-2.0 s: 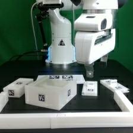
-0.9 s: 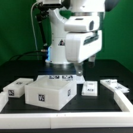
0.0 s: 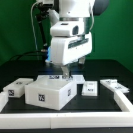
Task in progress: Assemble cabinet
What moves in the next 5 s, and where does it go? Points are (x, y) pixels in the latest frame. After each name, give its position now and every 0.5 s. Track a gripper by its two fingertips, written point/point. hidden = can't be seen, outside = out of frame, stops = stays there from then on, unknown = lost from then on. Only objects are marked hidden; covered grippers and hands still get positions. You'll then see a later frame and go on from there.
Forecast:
white open cabinet body: (51, 92) (51, 92) (51, 92) (51, 92) (52, 92) (52, 91) (53, 92) (55, 95) (59, 97) (63, 98) (77, 99)
gripper: (68, 76)/(80, 69) (64, 77)/(75, 71) (63, 84)/(74, 76) (64, 89)/(74, 81) (68, 86)/(71, 84) (69, 85)/(70, 85) (69, 86)/(69, 85) (69, 89)/(69, 88) (70, 89)/(70, 89) (74, 90)/(74, 89) (84, 90)/(84, 90)

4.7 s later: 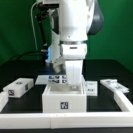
white open cabinet body: (65, 99) (85, 99) (99, 100) (103, 101) stops
gripper: (74, 90)/(74, 89) (91, 90)/(91, 90) (102, 91)/(102, 91) (106, 93)/(106, 93) (107, 96)/(104, 91) (108, 92)/(103, 84) (104, 78)/(100, 72) (107, 78)/(102, 71) (114, 77)/(105, 72) (116, 78)/(107, 73) (115, 83)/(107, 77)

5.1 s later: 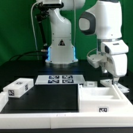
white cabinet door with handle: (114, 86) (114, 86) (114, 86) (114, 86) (114, 85) (114, 85) (106, 77) (102, 75) (103, 76) (103, 77) (103, 79)
gripper: (115, 84)/(106, 78) (116, 85)/(107, 78) (115, 86)/(107, 79) (114, 84)/(109, 80) (113, 82)/(112, 82) (112, 82)/(112, 82) (104, 74)/(104, 73) (101, 70)/(101, 70) (102, 72)/(102, 72) (101, 75)/(101, 74) (102, 76)/(102, 75)

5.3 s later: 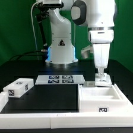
white cabinet door with handle: (103, 80) (103, 81) (104, 81) (105, 82) (105, 84) (106, 86) (106, 88) (107, 90) (109, 92) stops
gripper: (101, 76)/(101, 75) (103, 76)/(103, 75) (103, 77)/(102, 76) (103, 78)/(103, 77) (103, 79)/(103, 79) (104, 82)/(104, 81) (105, 84)/(104, 83) (105, 85)/(105, 84) (106, 88)/(106, 87) (106, 89)/(106, 88) (106, 88)/(106, 85)

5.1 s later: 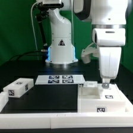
white cabinet door with handle: (90, 89) (90, 89) (90, 89) (90, 89) (90, 89) (90, 89) (90, 88) (90, 87) (90, 85) (89, 82) (89, 79)
gripper: (106, 87)/(104, 82) (97, 76)/(97, 69) (91, 75)/(94, 69) (91, 76)/(94, 70) (90, 82)/(92, 75) (90, 87)/(93, 80) (91, 87)/(92, 83) (91, 85)/(91, 85) (90, 80)/(90, 80) (90, 76)/(90, 75) (90, 76)/(91, 75)

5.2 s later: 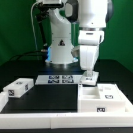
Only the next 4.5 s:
white open cabinet body: (101, 101) (101, 101) (101, 101) (102, 102) (103, 102) (104, 102) stops
white cabinet door with handle: (109, 93) (109, 93) (109, 93) (110, 93) (111, 93) (112, 94) stops
white cabinet door with handle: (89, 78) (90, 79) (89, 80) (89, 80) (89, 81) (89, 82) (90, 84) (90, 84) (91, 88) (92, 91)
gripper: (90, 76)/(90, 75) (90, 76)/(90, 76) (89, 77)/(89, 76) (90, 78)/(90, 78) (90, 78)/(90, 78) (90, 80)/(90, 79) (89, 82)/(89, 81) (89, 82)/(89, 81) (90, 85)/(90, 85) (92, 89)/(91, 88)

